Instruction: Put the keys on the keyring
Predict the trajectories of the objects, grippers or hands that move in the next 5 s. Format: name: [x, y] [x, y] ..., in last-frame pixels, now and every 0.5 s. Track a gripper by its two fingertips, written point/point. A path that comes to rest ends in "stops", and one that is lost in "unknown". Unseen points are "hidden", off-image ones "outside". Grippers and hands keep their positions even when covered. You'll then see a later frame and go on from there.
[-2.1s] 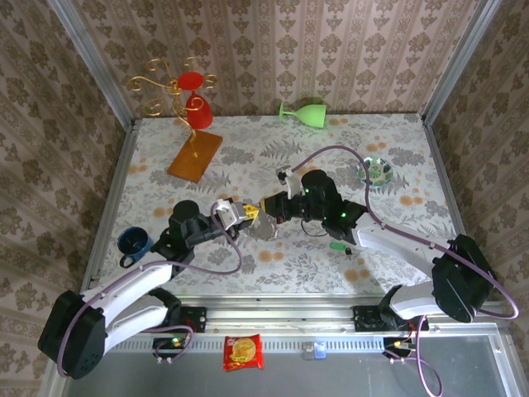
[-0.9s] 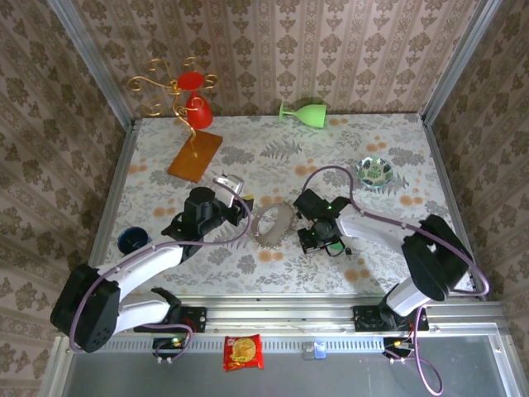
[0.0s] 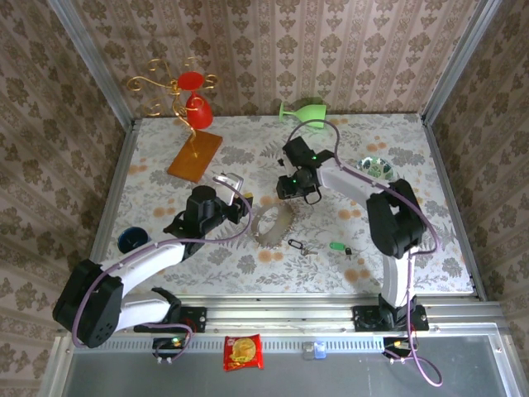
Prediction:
metal keyring disc with small rings: [272, 224] [272, 224] [272, 224] [272, 224] [271, 221] [265, 213] [263, 222] [258, 234] stops
robot's left gripper: [239, 189]/[251, 195] [238, 188]/[249, 194] [238, 188]/[249, 194] [238, 188]/[249, 194] [229, 182]/[241, 188] [212, 177]/[223, 183] [235, 195]/[238, 199] [247, 206]/[250, 215] [250, 212]/[251, 219] [253, 217]/[253, 220] [253, 220]/[254, 221]
robot's right gripper: [282, 195]/[290, 193] [282, 195]/[288, 194] [286, 199]/[290, 198] [286, 199]/[289, 199] [284, 196]/[284, 196] [267, 187]/[267, 187] [260, 207]/[260, 206] [256, 214]/[256, 213] [253, 217]/[253, 217] [253, 218]/[253, 217] [269, 216]/[269, 205]

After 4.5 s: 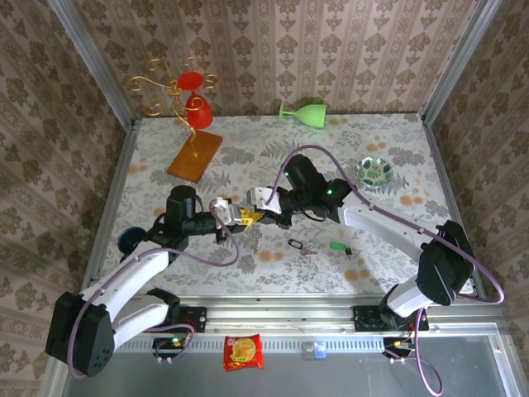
robot's right gripper: [253, 218]/[253, 217] [269, 216]/[269, 205] [260, 223]/[260, 215] [267, 223]/[268, 213] [265, 231]/[267, 216] [262, 236]/[262, 224] [263, 245]/[261, 231] [264, 222]/[265, 211] [261, 219]/[262, 215] [260, 218]/[260, 217] [260, 223]/[260, 222]

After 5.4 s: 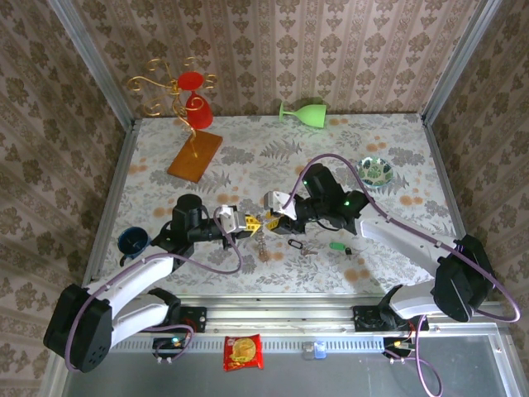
metal keyring disc with small rings: [262, 237] [263, 238] [263, 240] [263, 238] [261, 234] [256, 231] stops
robot's left gripper: [259, 225]/[260, 225] [260, 224]/[260, 224] [260, 224]/[260, 227] [260, 224]/[260, 224] [258, 217]/[258, 218] [252, 215]/[252, 215] [246, 211]/[246, 211] [250, 212]/[250, 212] stops
robot's right gripper: [267, 226]/[267, 218] [263, 225]/[263, 222] [262, 226]/[262, 225] [280, 219]/[282, 210] [297, 224]/[304, 221] [292, 232]/[301, 226] [298, 236]/[308, 230] [307, 243]/[318, 243] [303, 242]/[311, 243] [303, 248]/[309, 248] [303, 248]/[308, 249]

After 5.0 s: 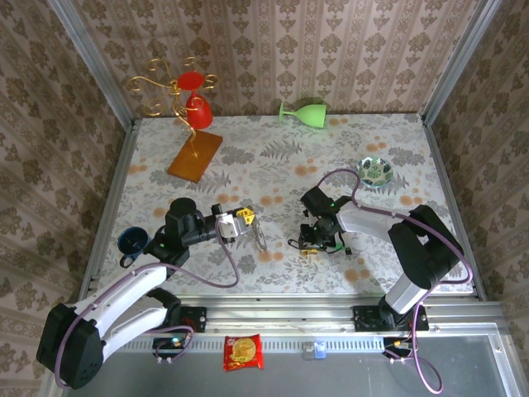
metal keyring disc with small rings: [257, 230] [258, 231] [258, 231] [257, 229] [259, 234] stops
key with black tag: [302, 246] [302, 246] [302, 247] [295, 237] [280, 229] [267, 224] [267, 227] [266, 226] [285, 235] [304, 244] [304, 238]
robot's left gripper: [253, 214]/[253, 214] [253, 214]/[253, 214] [253, 214]/[253, 214] [252, 212]/[252, 212] [254, 219]/[254, 219] [258, 224]/[259, 225] [260, 224]/[260, 224] [260, 224]/[260, 224] [259, 221]/[259, 222] stops
robot's right gripper: [303, 248]/[308, 249] [303, 247]/[306, 247] [304, 247]/[304, 247] [297, 231]/[297, 231] [279, 220]/[279, 220] [268, 219]/[268, 219] [267, 223]/[268, 223] [267, 222]/[267, 221] [281, 222]/[281, 221] [306, 240]/[306, 239] [301, 226]/[302, 226]

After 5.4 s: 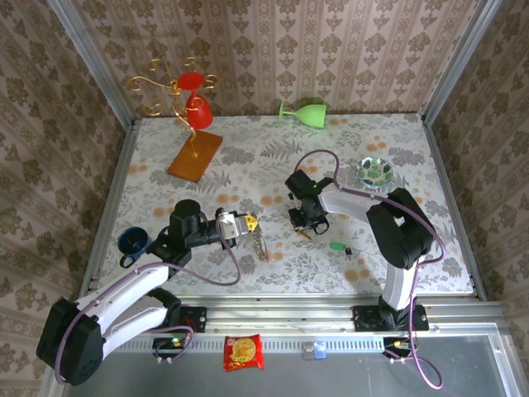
key with black tag: [303, 234] [303, 234] [301, 230] [291, 212] [276, 215] [270, 220] [265, 224] [264, 225] [265, 223] stops
robot's right gripper: [299, 227]/[303, 226] [299, 226]/[302, 226] [300, 226]/[301, 226] [293, 202]/[293, 201] [276, 210]/[277, 209] [265, 220]/[265, 220] stops

